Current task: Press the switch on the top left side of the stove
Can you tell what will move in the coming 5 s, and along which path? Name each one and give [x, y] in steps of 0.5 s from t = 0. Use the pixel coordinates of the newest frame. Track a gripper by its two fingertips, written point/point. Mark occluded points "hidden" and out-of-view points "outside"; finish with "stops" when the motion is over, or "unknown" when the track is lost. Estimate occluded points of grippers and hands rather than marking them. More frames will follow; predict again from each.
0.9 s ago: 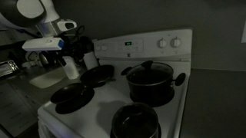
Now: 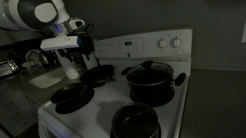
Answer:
gripper: [88, 59]/[73, 61] [92, 57]/[77, 59] [94, 55]/[81, 58] [94, 56]/[81, 58] [93, 53]/[82, 56] [93, 51]/[88, 53] [89, 46]/[89, 46] [94, 45]/[94, 45] [96, 44]/[96, 44] stops

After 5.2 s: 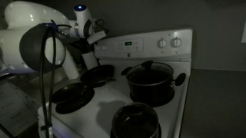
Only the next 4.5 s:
gripper: [96, 44]/[96, 44] [96, 44]/[96, 44] [96, 44]/[96, 44] [96, 44]/[96, 44] [96, 48]/[96, 48] [96, 48]/[95, 48] [94, 50]/[94, 50] [90, 49]/[89, 49] [83, 48]/[83, 48] [89, 47]/[83, 49]

